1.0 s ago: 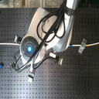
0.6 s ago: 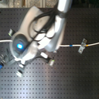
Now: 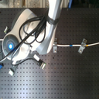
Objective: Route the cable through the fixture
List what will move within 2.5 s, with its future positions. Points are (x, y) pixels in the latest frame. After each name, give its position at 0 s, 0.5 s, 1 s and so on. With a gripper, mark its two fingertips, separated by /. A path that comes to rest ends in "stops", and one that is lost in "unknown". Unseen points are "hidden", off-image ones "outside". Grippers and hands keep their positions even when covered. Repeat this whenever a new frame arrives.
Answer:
white cable: (49, 44) (48, 46) (48, 45) (48, 44) (48, 42) (48, 40)
robot's right gripper: (29, 49)/(30, 49) (29, 55)/(30, 55) (31, 52)/(32, 52) (32, 49)/(33, 49) (33, 47)/(33, 46) (30, 44)/(31, 43)

